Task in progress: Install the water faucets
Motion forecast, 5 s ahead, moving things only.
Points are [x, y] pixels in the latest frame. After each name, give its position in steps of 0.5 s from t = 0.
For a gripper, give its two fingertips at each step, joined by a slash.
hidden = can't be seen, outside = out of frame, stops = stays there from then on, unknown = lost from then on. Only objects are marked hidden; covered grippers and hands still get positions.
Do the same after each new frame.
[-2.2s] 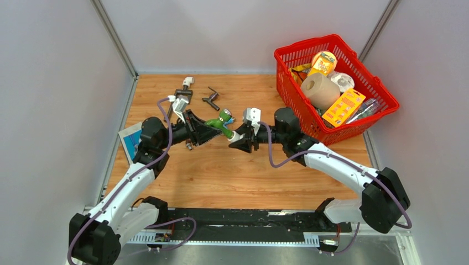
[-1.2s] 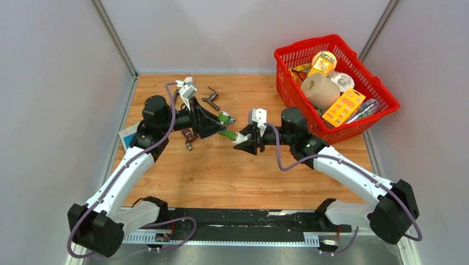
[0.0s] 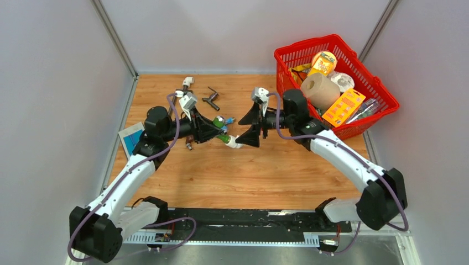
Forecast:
green plastic faucet: [219, 130] [217, 123] [217, 122] [211, 120] [208, 120] [210, 121] [213, 124] stops
white elbow pipe fitting: [234, 143] [238, 134] [237, 134] [228, 134] [228, 131] [231, 133] [233, 135] [232, 139] [232, 141] [231, 142] [230, 138]
robot's left gripper: [221, 127]/[223, 130] [220, 122]/[222, 121] [222, 122]/[224, 120] [213, 117]/[216, 122] [208, 111]/[212, 115] [213, 121]/[215, 119] [216, 123]/[218, 120] stops
robot's right gripper: [235, 140]/[238, 124] [235, 153]/[239, 129] [234, 142]/[236, 131] [223, 143]/[224, 136] [227, 136]/[232, 124] [229, 152]/[235, 126] [225, 154]/[228, 136] [227, 150]/[233, 130] [229, 156]/[234, 138] [227, 153]/[234, 136] [227, 143]/[232, 133]

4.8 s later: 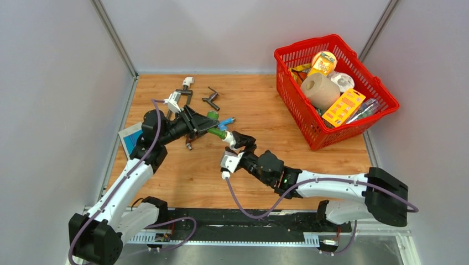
white elbow pipe fitting: [229, 139] [230, 134] [233, 130] [232, 139] [235, 135] [239, 134] [238, 133] [234, 131] [230, 130] [235, 131] [238, 131]
robot's left gripper: [217, 124]/[219, 121] [216, 119]/[219, 120] [222, 116]/[223, 124] [221, 128]/[222, 135] [220, 118]/[222, 119] [223, 118]/[224, 118] [226, 116]/[228, 120] [227, 122]/[229, 132] [219, 117]/[224, 124] [217, 115]/[222, 115] [222, 117]/[225, 115]
robot's right gripper: [226, 147]/[232, 133] [228, 137]/[231, 129] [233, 135]/[233, 129] [240, 128]/[240, 117] [239, 147]/[245, 123] [234, 143]/[242, 124] [231, 139]/[235, 130] [230, 142]/[230, 135] [239, 133]/[247, 114] [234, 146]/[243, 122] [228, 142]/[235, 124]

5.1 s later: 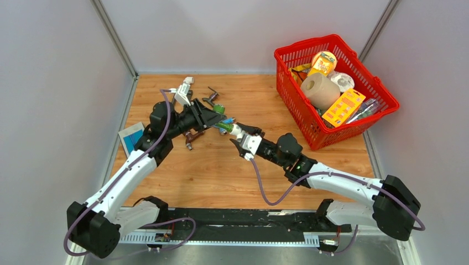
robot's left gripper: [222, 117]/[225, 116] [222, 113]/[225, 119] [222, 122]/[224, 129] [218, 118]/[222, 118] [221, 119]/[224, 118] [223, 117]/[225, 116] [222, 114]/[225, 120] [216, 115]/[220, 120] [214, 118]/[218, 117] [218, 121]/[222, 120] [221, 122]/[224, 120]
robot's right gripper: [230, 137]/[235, 126] [227, 131]/[230, 120] [230, 134]/[232, 124] [236, 144]/[242, 123] [231, 143]/[240, 123] [231, 140]/[234, 133] [233, 137]/[234, 130] [241, 132]/[246, 120] [233, 156]/[239, 132] [226, 150]/[233, 131] [229, 140]/[234, 130]

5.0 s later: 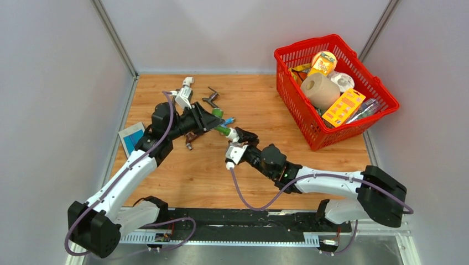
green plastic faucet: [218, 122] [223, 122] [221, 122] [217, 120] [217, 118] [219, 120] [221, 121] [225, 126] [228, 122] [231, 118] [249, 118]
white elbow pipe fitting: [233, 135] [237, 134] [234, 133] [230, 131] [232, 129] [233, 132] [233, 131] [233, 139] [236, 136] [239, 134] [253, 134]
robot's left gripper: [221, 122]/[224, 120] [226, 119]/[228, 124] [228, 128]/[228, 136] [218, 116]/[222, 117] [221, 115]/[224, 114] [223, 119]/[226, 117] [225, 117]/[228, 119] [229, 124]/[230, 129] [230, 125]/[232, 130] [214, 118]/[222, 126] [151, 122]/[170, 121]
robot's right gripper: [229, 141]/[234, 130] [231, 142]/[234, 130] [234, 143]/[235, 130] [233, 150]/[240, 129] [228, 144]/[238, 125] [225, 140]/[233, 124] [228, 133]/[231, 125] [231, 148]/[232, 131] [226, 152]/[228, 135] [230, 144]/[233, 134] [250, 144]/[257, 140]

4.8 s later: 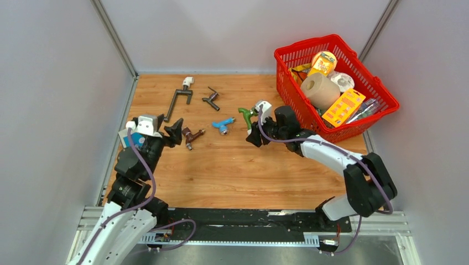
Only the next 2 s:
green plastic faucet: [248, 116] [253, 123] [260, 126] stops
white elbow pipe fitting: [251, 132] [258, 140] stops
robot's left gripper: [164, 114]/[182, 118] [127, 125]/[151, 119] [126, 126]/[151, 120] [104, 134]/[130, 126] [111, 134]/[137, 128]
robot's right gripper: [247, 139]/[253, 133] [252, 143]/[259, 140] [258, 131]/[276, 124] [302, 119]/[329, 114] [344, 126]/[371, 133]

